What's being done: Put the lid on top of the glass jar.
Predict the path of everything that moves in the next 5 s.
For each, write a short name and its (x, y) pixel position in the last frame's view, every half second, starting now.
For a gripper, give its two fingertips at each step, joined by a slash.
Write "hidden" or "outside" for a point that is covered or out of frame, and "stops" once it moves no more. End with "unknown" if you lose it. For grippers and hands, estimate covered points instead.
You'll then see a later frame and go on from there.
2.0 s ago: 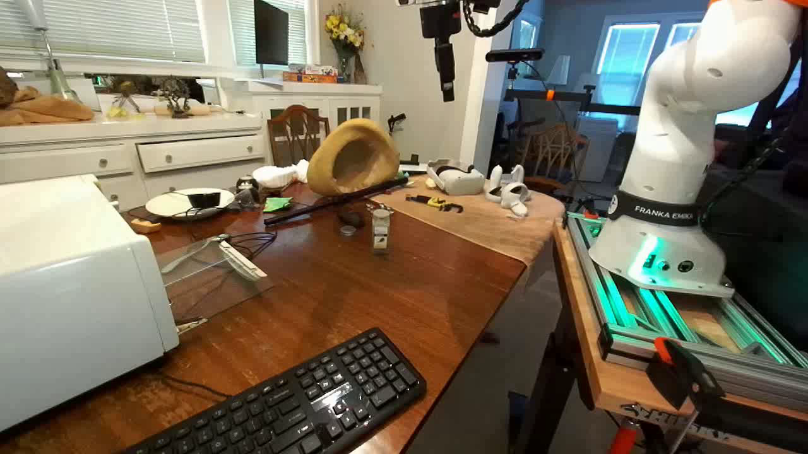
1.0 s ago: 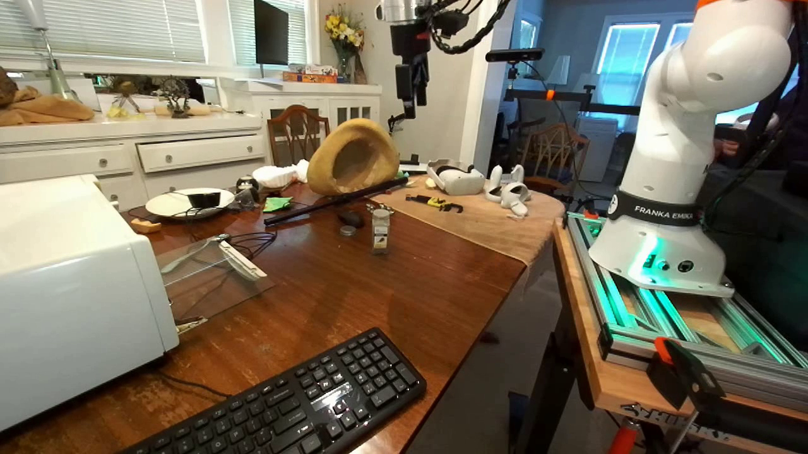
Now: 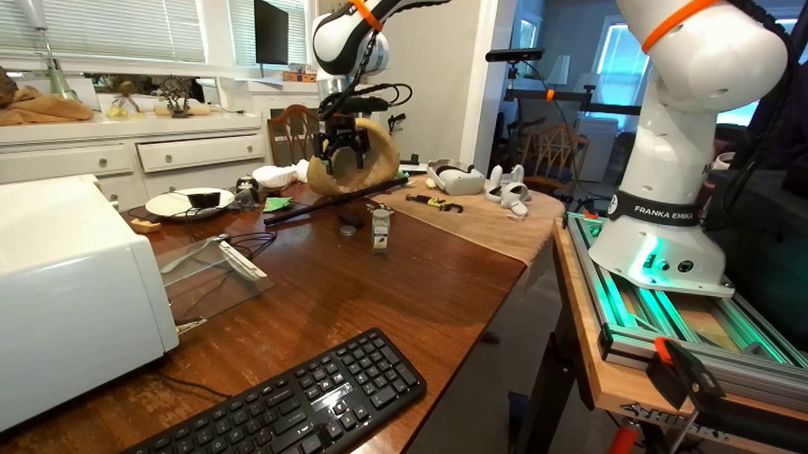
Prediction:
small round grey lid: (347, 231) (347, 231) (347, 231) (347, 231) (347, 231) (347, 231) (347, 231) (347, 231) (347, 231) (350, 222) (358, 204)
gripper: (360, 169)/(332, 175) (357, 181)/(328, 188) (373, 194)/(345, 204) (378, 196)/(351, 206) (373, 205)/(346, 216) (360, 218)/(332, 230) (362, 220)/(334, 231) (365, 224)/(338, 234) (356, 230)/(341, 236) (357, 229)/(343, 235) (367, 202)/(352, 208)

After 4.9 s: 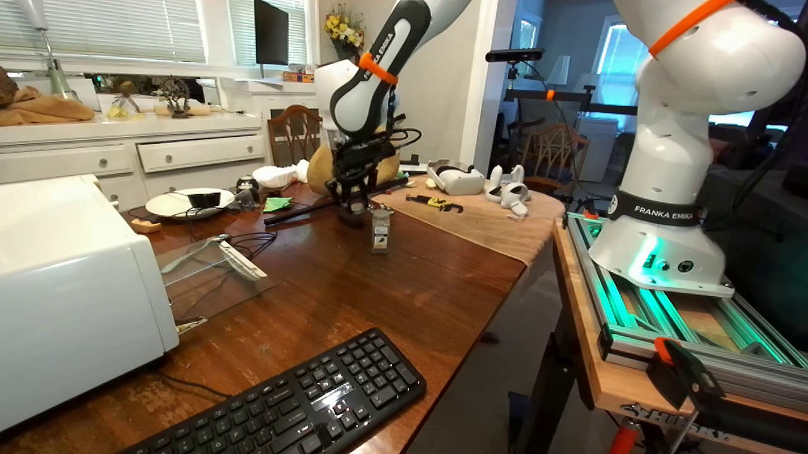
small round grey lid: (356, 207) (374, 183) (395, 182) (392, 192) (384, 201) (380, 207) (377, 207) (378, 207) (379, 207) stops
gripper: (365, 207)/(350, 213) (382, 182)/(366, 187) (404, 182)/(388, 187) (399, 192)/(385, 197) (391, 200)/(376, 206) (385, 205)/(372, 211) (384, 206)/(370, 212) (384, 207)/(370, 213) (386, 207)/(372, 212) (390, 212)/(375, 217) (390, 213)/(376, 218)

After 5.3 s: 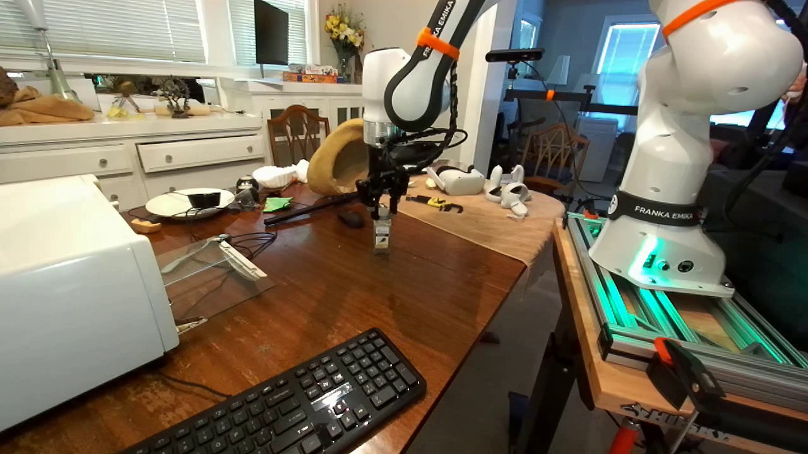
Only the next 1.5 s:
gripper: (392, 213)/(375, 219) (400, 211)/(373, 221) (407, 189)/(386, 208) (389, 173)/(379, 200)

